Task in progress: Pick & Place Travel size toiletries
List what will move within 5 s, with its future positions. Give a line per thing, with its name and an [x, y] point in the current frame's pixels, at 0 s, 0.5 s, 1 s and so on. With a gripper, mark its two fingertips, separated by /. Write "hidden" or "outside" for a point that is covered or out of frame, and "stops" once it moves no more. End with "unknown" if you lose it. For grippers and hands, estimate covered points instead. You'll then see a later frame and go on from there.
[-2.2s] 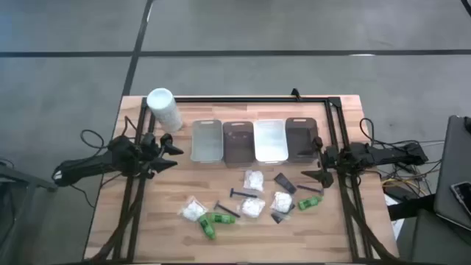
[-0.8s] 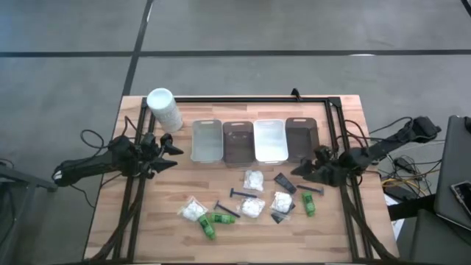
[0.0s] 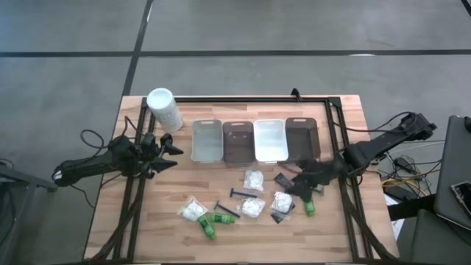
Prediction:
dark blue razor: [312, 190] [312, 190] [312, 190] [312, 190] [312, 190] [312, 190] [312, 191] [312, 194] [310, 173] [308, 144] [306, 145]
robot's right gripper: [286, 192]/[292, 182] [302, 194]/[312, 181] [304, 194]/[312, 180] [300, 198]/[307, 184] [302, 199]/[308, 184] [303, 199]/[308, 187] [306, 195]/[308, 189] [306, 193]/[306, 192] [302, 170]/[302, 170] [305, 131]/[307, 131] [299, 135]/[301, 135]

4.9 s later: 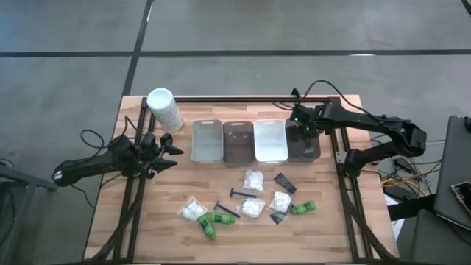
dark blue razor: [308, 145] [298, 146] stops
small green bottle: [303, 208] [303, 208] [303, 208] [303, 208] hidden hidden hidden hidden [287, 198] [274, 138] [259, 146]
robot's right gripper: [302, 136]/[303, 135] [294, 138]/[302, 136] [295, 180]/[304, 175] [313, 217]/[315, 207] [307, 217]/[306, 203] [305, 219]/[301, 203] [306, 217]/[302, 203] [303, 218]/[303, 211] [281, 199]/[285, 194] [270, 142]/[277, 141] [264, 153]/[276, 150]

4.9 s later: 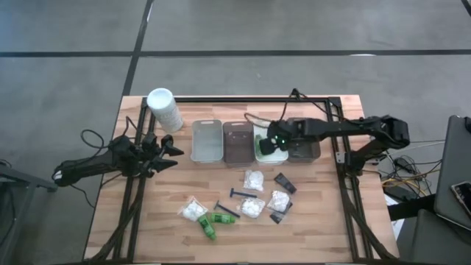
robot's left gripper: [185, 155]/[180, 164] [185, 155]/[180, 164] [184, 153]/[178, 156] [184, 142]/[179, 142] [185, 141]/[180, 140] [196, 157]/[197, 160] [208, 166]/[209, 175] [210, 168]/[212, 177] [210, 168]/[212, 177] [212, 168]/[214, 177] [220, 164]/[219, 176]
robot's right gripper: [266, 149]/[276, 146] [275, 181]/[288, 174] [287, 194]/[299, 189] [290, 193]/[302, 185] [290, 195]/[302, 187] [293, 198]/[303, 189] [295, 199]/[305, 189] [290, 192]/[300, 182] [287, 193]/[294, 182] [286, 194]/[291, 185] [285, 192]/[288, 188]

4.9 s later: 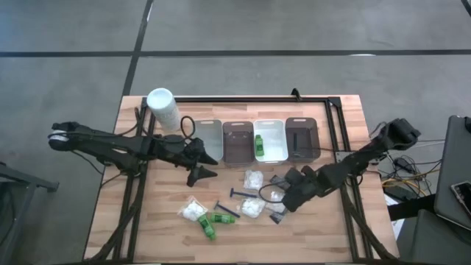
dark navy tube: [281, 183] [275, 183] [271, 182] [270, 182] [270, 183] [270, 184] [269, 188] [222, 152] [229, 146] [236, 140] [239, 139]
robot's left gripper: [218, 164]/[218, 174] [235, 160]/[234, 175] [260, 168]/[256, 182] [261, 174]/[259, 180] [262, 177]/[260, 181] [262, 182]/[261, 183] [258, 181]/[258, 181] [221, 143]/[221, 143] [227, 140]/[227, 140] [232, 143]/[232, 143] [237, 145]/[238, 145]
robot's right gripper: [286, 192]/[288, 188] [283, 195]/[285, 191] [277, 192]/[278, 188] [278, 194]/[279, 190] [278, 194]/[279, 190] [277, 193]/[278, 189] [275, 193]/[278, 186] [283, 179]/[291, 168] [288, 164]/[300, 158] [295, 165]/[305, 160] [297, 166]/[308, 160]

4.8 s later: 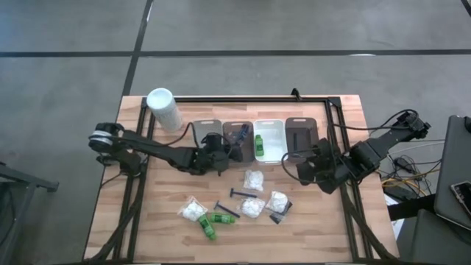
dark navy tube: [240, 137] [239, 143] [237, 150] [238, 151] [238, 151] [238, 151] [238, 151] [238, 151] [238, 151] [238, 151] hidden
dark blue razor: [242, 194] [242, 194] [242, 194] [242, 194] [242, 194] [242, 194] [242, 194] [242, 194] [247, 193] [259, 188] [268, 184]
robot's left gripper: [238, 144]/[238, 144] [237, 146]/[238, 146] [237, 151]/[244, 154] [230, 167]/[233, 175] [226, 188]/[225, 199] [238, 190]/[236, 200] [244, 189]/[241, 198] [241, 190]/[240, 197] [240, 191]/[240, 192] [257, 190]/[256, 192] [265, 185]/[264, 187]
robot's right gripper: [297, 166]/[306, 160] [297, 166]/[308, 159] [297, 168]/[309, 161] [297, 201]/[308, 193] [291, 208]/[302, 201] [297, 212]/[311, 204] [298, 211]/[311, 203] [298, 211]/[311, 203] [290, 211]/[300, 202] [279, 193]/[287, 180] [274, 193]/[282, 174]

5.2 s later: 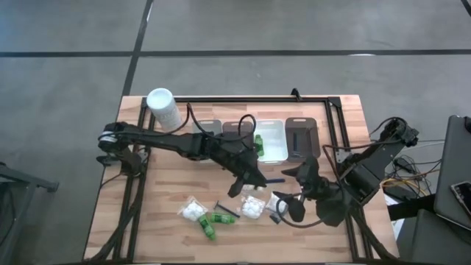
dark blue razor: [270, 181] [270, 181] [270, 182] [270, 180] [273, 176] [280, 169] [300, 153] hidden hidden hidden hidden
robot's left gripper: [267, 182]/[266, 184] [268, 182]/[267, 184] [267, 183]/[266, 185] [267, 182]/[266, 184] [268, 180]/[266, 184] [264, 165]/[263, 179] [248, 161]/[246, 176] [229, 146]/[226, 159] [217, 147]/[213, 159] [219, 142]/[218, 153] [219, 145]/[217, 155]
robot's right gripper: [273, 191]/[281, 173] [273, 188]/[280, 173] [272, 186]/[277, 175] [274, 182]/[276, 178] [274, 182]/[275, 181] [283, 170]/[283, 169] [304, 155]/[306, 154] [309, 139]/[310, 139] [302, 134]/[304, 134] [302, 136]/[307, 135] [294, 147]/[307, 145]

